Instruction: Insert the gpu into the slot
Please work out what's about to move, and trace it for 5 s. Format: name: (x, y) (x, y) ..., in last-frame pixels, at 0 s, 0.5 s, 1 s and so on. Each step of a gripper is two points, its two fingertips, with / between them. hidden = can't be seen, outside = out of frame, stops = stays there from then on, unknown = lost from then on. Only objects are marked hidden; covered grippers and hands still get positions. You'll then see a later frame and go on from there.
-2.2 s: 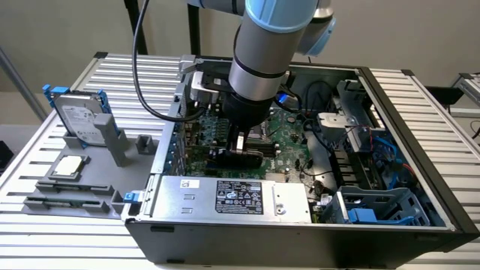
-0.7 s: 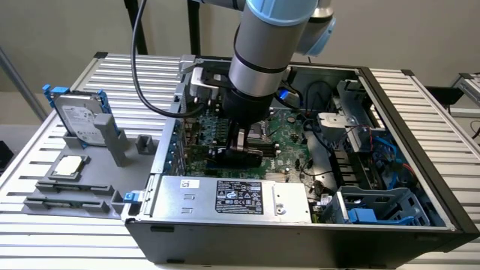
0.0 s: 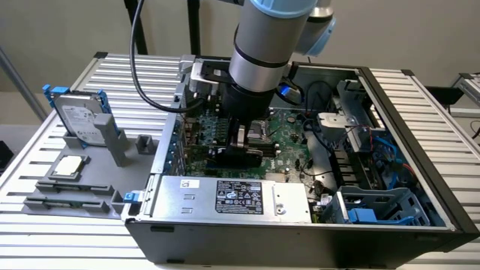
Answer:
gripper: (230, 141)/(230, 153) (230, 136)/(229, 147) (226, 140)/(226, 142) (226, 141)/(226, 141) (226, 142)/(226, 142) (225, 142)/(225, 142) (224, 143)/(224, 143) (224, 144)/(224, 144) (224, 145)/(224, 146) (224, 145)/(224, 145) (224, 139)/(224, 139)

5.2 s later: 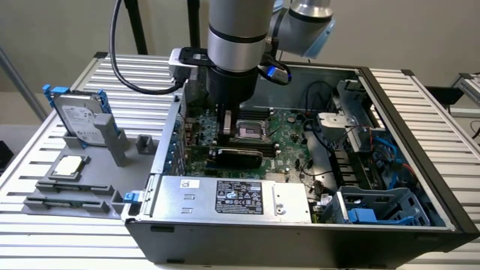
gripper: (224, 138)/(224, 138) (219, 138)/(219, 138) (213, 138)/(213, 138) (207, 139)/(207, 139) (202, 140)/(202, 140) (196, 139)/(196, 139) (190, 138)/(190, 138) stops

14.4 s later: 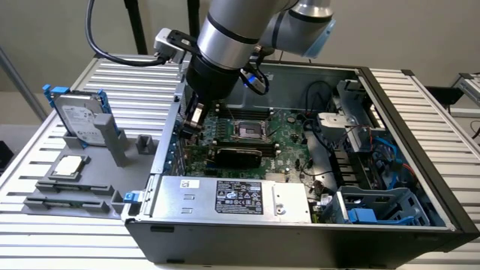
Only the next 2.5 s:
gripper: (186, 134)/(186, 135) (186, 132)/(186, 132) (190, 130)/(190, 130) (199, 132)/(199, 132) (208, 133)/(208, 134) (218, 134)/(217, 135)

